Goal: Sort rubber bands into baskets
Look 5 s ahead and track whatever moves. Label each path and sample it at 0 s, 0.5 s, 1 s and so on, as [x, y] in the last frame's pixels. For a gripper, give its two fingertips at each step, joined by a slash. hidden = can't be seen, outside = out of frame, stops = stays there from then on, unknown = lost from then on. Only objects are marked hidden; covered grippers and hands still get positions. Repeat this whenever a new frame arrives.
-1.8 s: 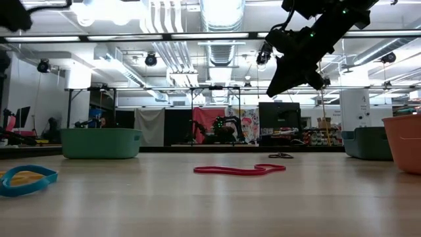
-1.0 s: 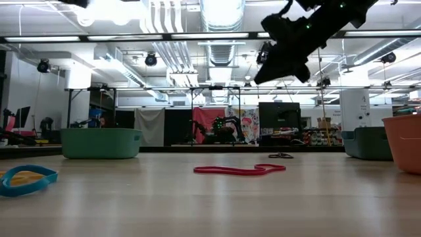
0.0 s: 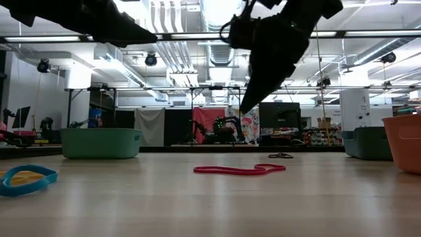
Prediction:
robot's left gripper: [156, 39]/[154, 37] [158, 46]/[157, 45] [154, 53]/[155, 53] stops
robot's right gripper: [244, 109]/[244, 109] [231, 139]/[230, 139] [226, 148]/[226, 147] [229, 160]/[229, 158] [240, 170]/[239, 167] [238, 167]/[238, 167] [238, 151]/[238, 150] [254, 171]/[250, 166] [256, 175]/[255, 173] [245, 159]/[245, 159] [236, 131]/[236, 131]

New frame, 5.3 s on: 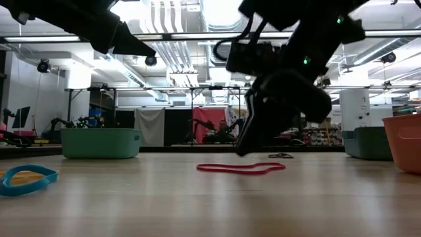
red rubber band: [241, 169] [240, 169] [239, 169] [239, 169] [239, 168] [240, 165] [243, 157] [246, 149] [259, 120] [278, 78] [348, 58]
robot's right gripper: [239, 151]/[238, 149] [245, 183]/[245, 181] [239, 159]/[239, 159] [236, 144]/[236, 144] [229, 165]/[228, 164] [217, 171]/[216, 169] [224, 191]/[224, 191] [227, 139]/[227, 139] [246, 84]/[246, 84] [268, 28]/[268, 28] outside

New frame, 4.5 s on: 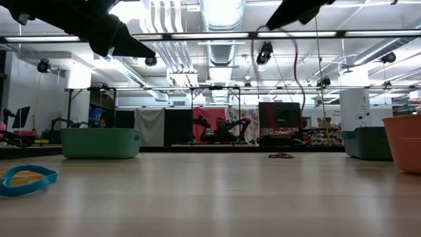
red rubber band: [278, 78] [348, 58] [389, 46] hidden hidden hidden hidden hidden hidden hidden hidden
robot's left gripper: [154, 54]/[155, 55] [154, 54]/[155, 55] [154, 54]/[155, 55] [154, 54]/[155, 55] [154, 54]/[155, 54] [154, 54]/[155, 54] [154, 54]/[155, 55] [154, 54]/[155, 54] [156, 50]/[156, 51] [153, 39]/[149, 36] [180, 40]/[178, 38]
robot's right gripper: [268, 28]/[268, 28] outside outside outside outside outside outside outside [316, 63]/[312, 67] [252, 32]/[252, 34] [250, 26]/[250, 28]

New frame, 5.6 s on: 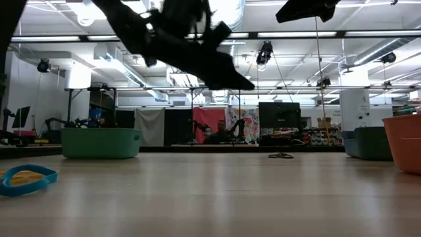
black rubber band: [281, 155] [281, 155] [281, 155] [281, 155] [281, 155] [282, 155] [283, 151] [251, 119] [198, 109] [145, 98] [112, 107]
robot's left gripper: [251, 84]/[253, 85] [265, 115]/[268, 117] [279, 137]/[284, 138] [274, 141]/[282, 143] [275, 155]/[283, 157] [279, 162]/[280, 162] [275, 140]/[275, 140] [247, 96]/[247, 96] [197, 46]/[197, 46] [132, 62]/[132, 62] [108, 82]/[108, 82]
robot's right gripper: [277, 19]/[278, 20] [277, 19]/[278, 21] [278, 20]/[279, 21] [279, 23]/[280, 25] [279, 23]/[280, 25] [279, 24]/[280, 25] [280, 26]/[281, 27] [285, 33]/[286, 34] [282, 40]/[283, 41] [280, 44]/[281, 46] [278, 52]/[279, 53]

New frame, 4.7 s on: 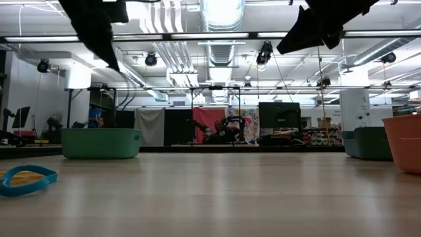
black rubber band: [124, 94] [111, 112] [109, 124] [106, 134] hidden hidden hidden hidden hidden hidden hidden
robot's left gripper: [119, 70]/[119, 70] [103, 89]/[103, 89] [107, 99]/[107, 99] [102, 120]/[102, 120] [101, 124]/[101, 124] [93, 136]/[93, 136] [93, 134]/[93, 136] [111, 109]/[111, 110] [97, 87]/[90, 81] [86, 76]/[75, 66] [50, 117]/[31, 112]
robot's right gripper: [279, 49]/[280, 51] [278, 52]/[279, 53] [278, 52]/[279, 54] [278, 52]/[279, 54] [278, 52]/[279, 54] [278, 53]/[279, 54] [277, 57]/[279, 58] [277, 57]/[279, 58] [277, 57]/[279, 58] [278, 59]/[279, 60] [293, 68]/[294, 70]

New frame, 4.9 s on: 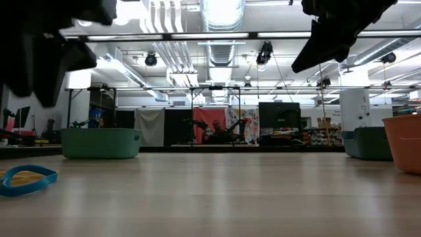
blue rubber band: [26, 180] [26, 180] [25, 181] [23, 181] [17, 178] [13, 157] [14, 130] hidden hidden hidden hidden
robot's left gripper: [52, 104]/[32, 95] [43, 142]/[26, 139] [35, 153]/[20, 154] [27, 172]/[11, 175] [23, 175]/[16, 177] [26, 167]/[26, 167] [29, 103]/[29, 103] [1, 48]/[1, 48] outside outside outside

